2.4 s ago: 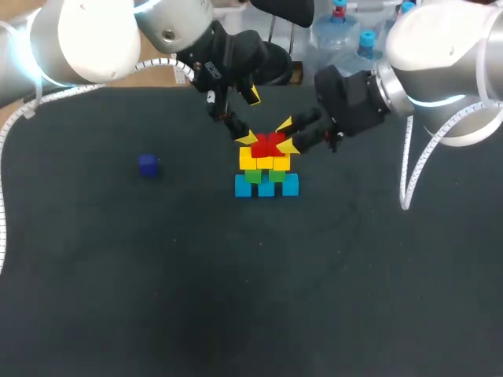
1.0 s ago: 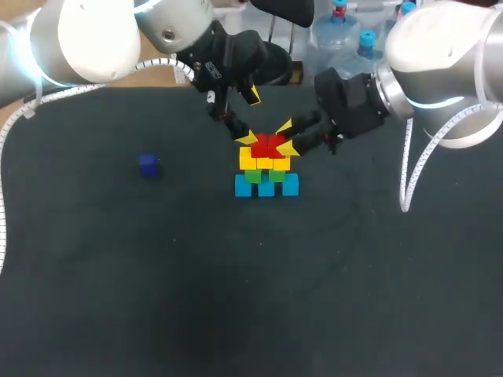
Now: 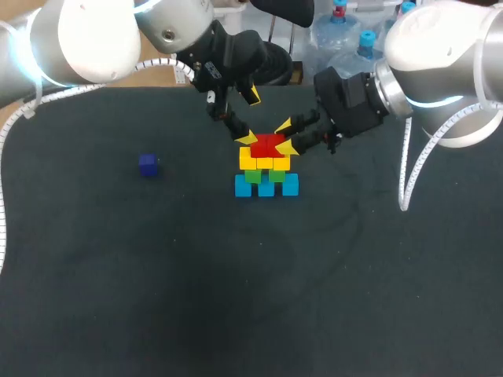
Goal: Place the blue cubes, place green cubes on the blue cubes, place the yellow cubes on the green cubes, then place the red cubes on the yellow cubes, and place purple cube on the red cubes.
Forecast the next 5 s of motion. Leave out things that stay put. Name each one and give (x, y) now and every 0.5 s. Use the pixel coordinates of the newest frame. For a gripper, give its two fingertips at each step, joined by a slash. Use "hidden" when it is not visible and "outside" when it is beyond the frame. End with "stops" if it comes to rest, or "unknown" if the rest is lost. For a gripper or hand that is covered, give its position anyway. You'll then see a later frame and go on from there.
robot's right gripper: (279, 148)/(279, 136) (279, 149)/(279, 137) (279, 149)/(279, 137) (279, 149)/(279, 137) (279, 154)/(279, 131) (282, 151)/(283, 121) (302, 139)/(302, 134) (296, 142)/(296, 142) (291, 142)/(291, 142) stops

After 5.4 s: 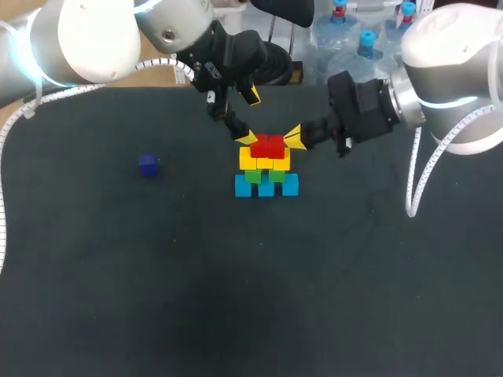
robot's left gripper: (256, 102)/(252, 139) (256, 102)/(252, 139) (256, 102)/(252, 139) (256, 102)/(252, 139) (256, 102)/(252, 139) (256, 102)/(252, 139) (235, 99)/(233, 136) (173, 109)/(172, 147) (157, 145)/(155, 180) (141, 150)/(140, 187) (138, 141)/(136, 177)
robot's right gripper: (287, 142)/(287, 142) (290, 141)/(290, 140) (308, 137)/(308, 137) (359, 152)/(362, 129) (388, 172)/(402, 134) (391, 178)/(404, 139) stops

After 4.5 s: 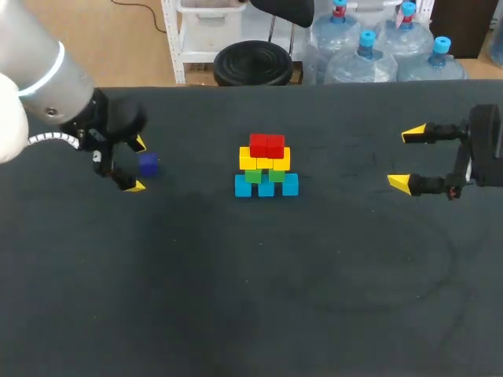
purple cube: (149, 165) (149, 165) (149, 165) (149, 165) (151, 163) (155, 161) (165, 151) (197, 112) (236, 107) (261, 113) (272, 121)
robot's left gripper: (141, 150)/(140, 187) (138, 141)/(136, 177) (146, 140)/(143, 173) (151, 147)/(148, 177) (145, 150)/(143, 177) (147, 159)/(146, 170) (163, 141)/(162, 153) (194, 101)/(194, 114) (240, 95)/(240, 108) (261, 103)/(261, 116) (271, 112)/(270, 124)

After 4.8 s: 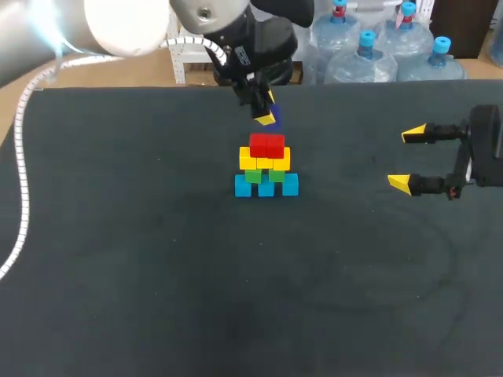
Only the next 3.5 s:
purple cube: (271, 117) (273, 126) (270, 132) stops
robot's left gripper: (269, 107)/(269, 119) (269, 117)/(269, 129) (268, 123)/(268, 135) stops

